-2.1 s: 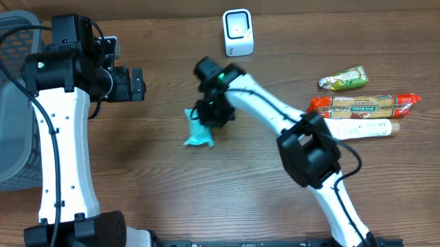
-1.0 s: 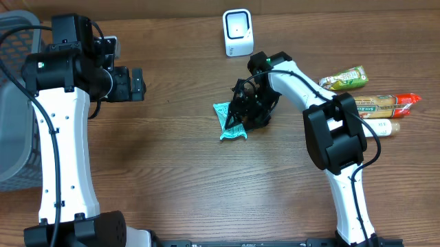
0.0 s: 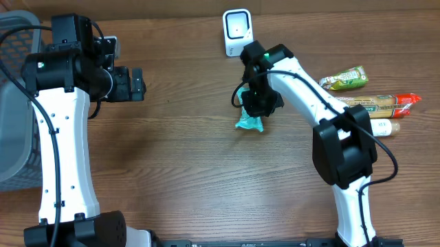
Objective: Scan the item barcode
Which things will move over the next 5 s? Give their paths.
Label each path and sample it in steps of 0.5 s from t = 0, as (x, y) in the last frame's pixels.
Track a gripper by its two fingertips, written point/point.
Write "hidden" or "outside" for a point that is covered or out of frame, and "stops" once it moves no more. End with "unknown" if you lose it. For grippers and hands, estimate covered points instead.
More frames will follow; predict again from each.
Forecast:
right gripper: (250, 110)/(253, 113) (243, 118)/(247, 120) (246, 117)/(250, 120) (249, 113)/(257, 116) (258, 98)/(279, 96) (259, 101)/(279, 101) (258, 109)/(273, 111) (257, 117)/(267, 121) (253, 100)/(278, 95) (258, 101)/(272, 100) (254, 108)/(263, 109)

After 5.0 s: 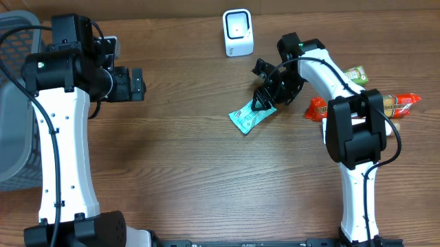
teal packet: (252, 115) (249, 105) (245, 95) (249, 51) (251, 34) hidden hidden hidden hidden hidden hidden
right gripper: (254, 108)/(263, 109) (253, 97)/(258, 99) (252, 86)/(254, 89) (260, 40)/(262, 43) (264, 24)/(266, 27) (251, 15)/(254, 18) (243, 10)/(247, 13) stops

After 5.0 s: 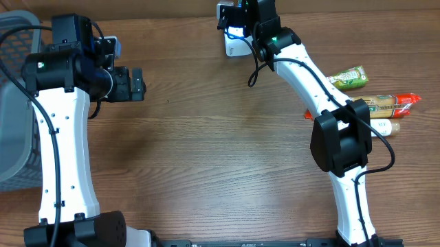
right gripper: (241, 13)/(245, 16) (245, 21)/(248, 24) (268, 34)/(273, 37) (304, 51)/(311, 55) (341, 68)/(349, 73) (335, 53)/(350, 64) (345, 57)/(356, 78) (359, 64)/(365, 90) (360, 42)/(362, 74) (350, 57)/(364, 80) (336, 104)/(372, 106)

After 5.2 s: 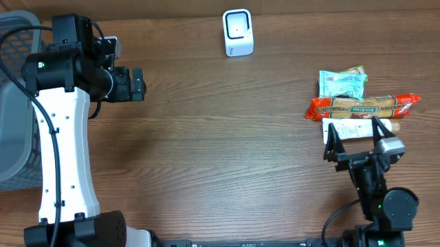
left gripper: (88, 89)/(144, 89) (88, 89)/(144, 89) (88, 89)/(144, 89) (88, 89)/(144, 89) (92, 91)/(147, 91) (98, 93)/(150, 95) (106, 105)/(156, 109) (118, 130)/(163, 135) (122, 140)/(166, 146) stops
right gripper: (331, 123)/(375, 116) (324, 134)/(366, 128) (319, 141)/(358, 134) stops

